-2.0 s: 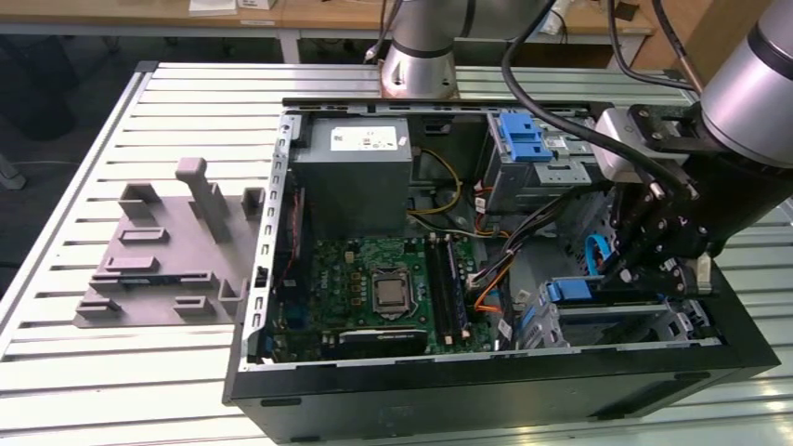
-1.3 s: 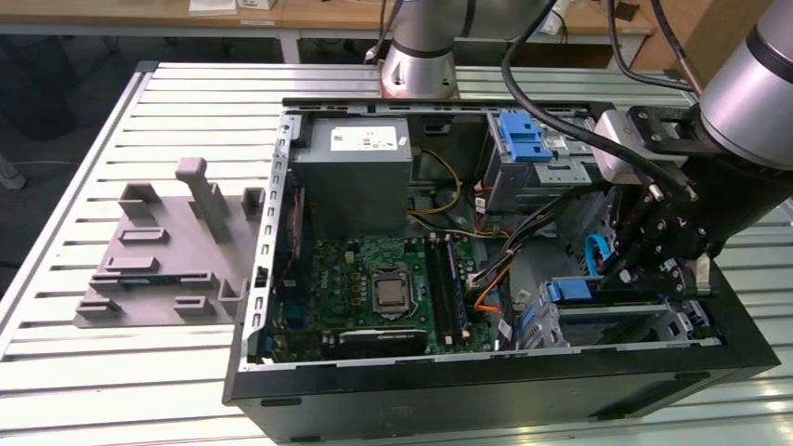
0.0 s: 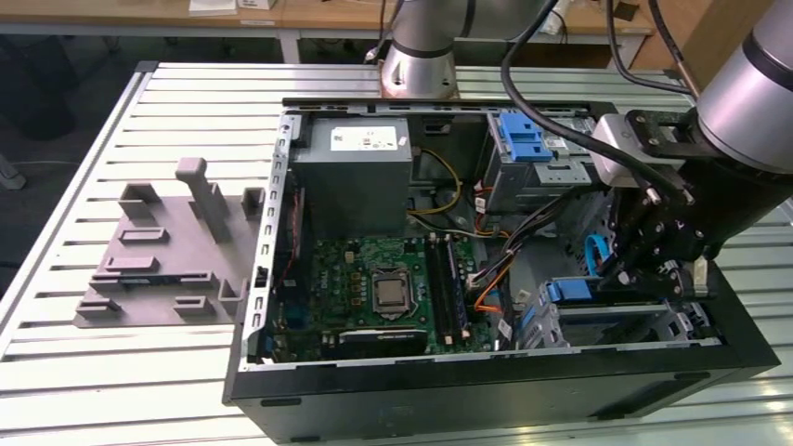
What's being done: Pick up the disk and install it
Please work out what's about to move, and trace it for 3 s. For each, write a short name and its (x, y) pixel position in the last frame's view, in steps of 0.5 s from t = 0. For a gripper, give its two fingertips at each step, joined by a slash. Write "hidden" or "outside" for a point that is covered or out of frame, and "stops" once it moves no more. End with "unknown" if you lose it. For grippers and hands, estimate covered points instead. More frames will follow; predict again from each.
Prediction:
gripper: (610, 275)/(612, 280) (608, 271)/(613, 284) (608, 267)/(615, 287) (610, 261)/(619, 287) (615, 255)/(625, 281) (619, 259)/(624, 271) (622, 264)/(622, 265)

